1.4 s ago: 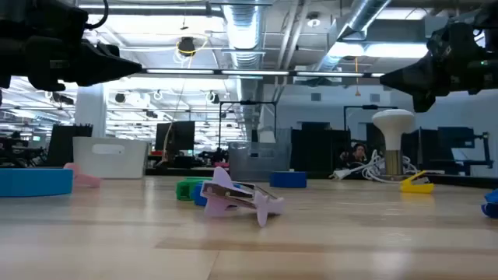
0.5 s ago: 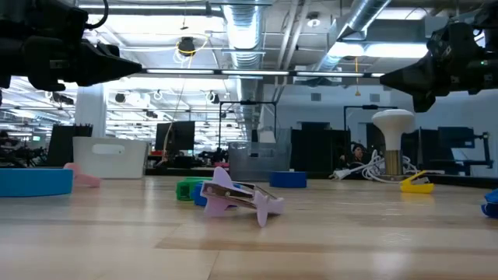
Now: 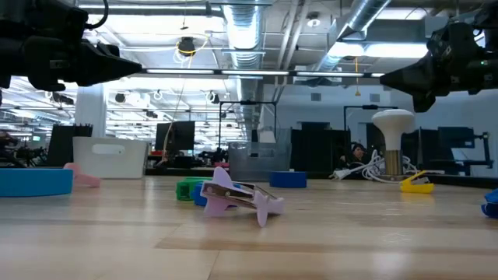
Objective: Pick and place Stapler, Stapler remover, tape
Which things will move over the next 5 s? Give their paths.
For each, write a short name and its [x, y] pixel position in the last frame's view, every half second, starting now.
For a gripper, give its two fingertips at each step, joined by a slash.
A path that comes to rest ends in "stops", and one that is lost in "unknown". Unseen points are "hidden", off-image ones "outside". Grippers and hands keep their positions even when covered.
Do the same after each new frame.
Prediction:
robot's left gripper: [141, 69]/[141, 69] [141, 69]/[141, 69] [141, 69]/[141, 69] [141, 69]/[141, 69] [142, 68]/[141, 67] [142, 65]/[142, 65] [155, 43]/[155, 43] [170, 41]/[170, 41] stops
robot's right gripper: [379, 82]/[379, 82] [379, 82]/[379, 82] [379, 82]/[379, 82] [379, 82]/[379, 82] [379, 82]/[379, 82] [379, 81]/[379, 81] [387, 52]/[387, 52] [370, 91]/[370, 91] [342, 98]/[342, 98] [313, 117]/[313, 117] [297, 149]/[294, 148]

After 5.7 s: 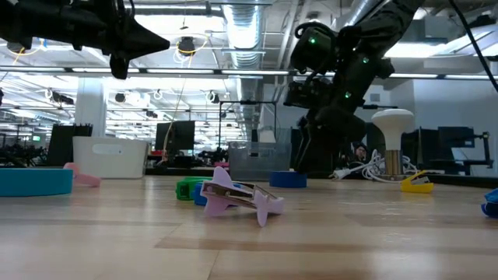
dark blue tape roll: [288, 180] [289, 180] [297, 177] [305, 117] [365, 88] [424, 75] hidden hidden hidden hidden hidden
robot's right gripper: [297, 174]/[294, 172] [296, 189]/[293, 186] [296, 183]/[296, 183] [299, 114]/[299, 115] [361, 83]/[361, 84] [417, 66]/[418, 69] outside outside outside outside outside

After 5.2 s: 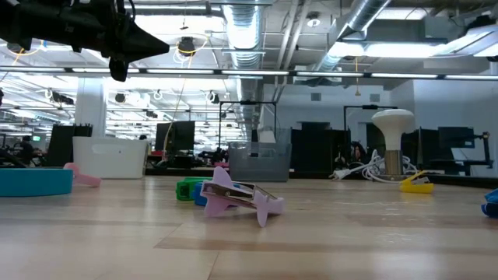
yellow staple remover: [416, 184] [416, 184] [416, 184] [416, 184] [416, 184] [388, 178] [380, 178] [380, 178] [380, 178] [377, 175] [374, 172]
robot's right gripper: outside [484, 92]/[482, 99] [417, 115]/[422, 117] [426, 136]/[431, 139] [421, 171]/[423, 171] [411, 179]/[413, 179] [389, 137]/[384, 140] [383, 153]/[368, 151] [384, 154]/[365, 152] [388, 180]/[369, 177] [381, 181]/[370, 179]

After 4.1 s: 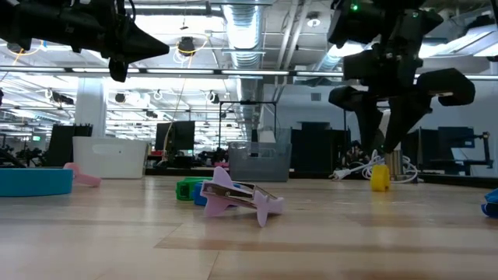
yellow staple remover: [380, 178] [377, 175] [374, 172] [352, 159] [302, 131] [251, 104] [253, 133] [262, 150] [264, 152] [265, 157] [269, 175]
robot's right gripper: [384, 156]/[365, 153] [388, 183]/[370, 180] [381, 180]/[372, 179] [345, 140]/[340, 140] [283, 83]/[282, 83] [256, 107]/[256, 107] [255, 139]/[255, 139] [267, 154]/[268, 154] stops

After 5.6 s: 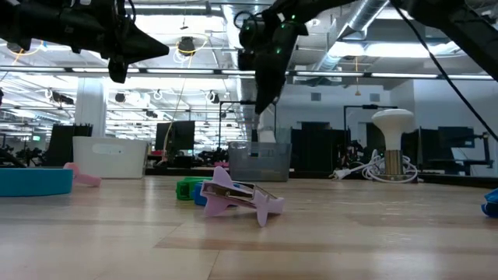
robot's left gripper: [169, 51]/[169, 51] [166, 61]/[166, 61] [165, 46]/[165, 46] [135, 79]/[135, 79] [96, 113]/[96, 113] [79, 147]/[79, 147] [90, 147]/[95, 143] [102, 149]/[107, 146] [95, 167]/[98, 166] [76, 144]/[78, 143] [111, 105]/[111, 105]
robot's right gripper: [257, 111]/[257, 112] [265, 68]/[265, 69] [301, 78]/[301, 78] [321, 85]/[321, 85] [328, 93]/[328, 93] [327, 94]/[327, 94] [324, 92]/[324, 92] [324, 94]/[325, 94] [325, 94]/[325, 94] [330, 97]/[330, 97] [331, 98]/[331, 98]

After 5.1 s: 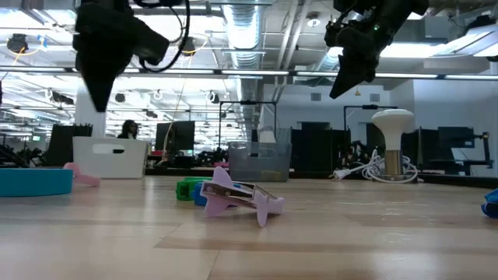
small pink stapler: [81, 177] [81, 177] [81, 177] [81, 177] [81, 177] [85, 172] [91, 167] [96, 162] [113, 137] [122, 107] [122, 103]
robot's left gripper: [100, 112]/[100, 112] [111, 133]/[111, 133] [92, 155]/[92, 157] [84, 170]/[83, 173] [80, 179]/[80, 183] [86, 181]/[86, 182] [86, 181]/[87, 182] [97, 172]/[98, 172] [118, 142]/[118, 143] [125, 103]/[128, 104] [127, 110]/[131, 111]

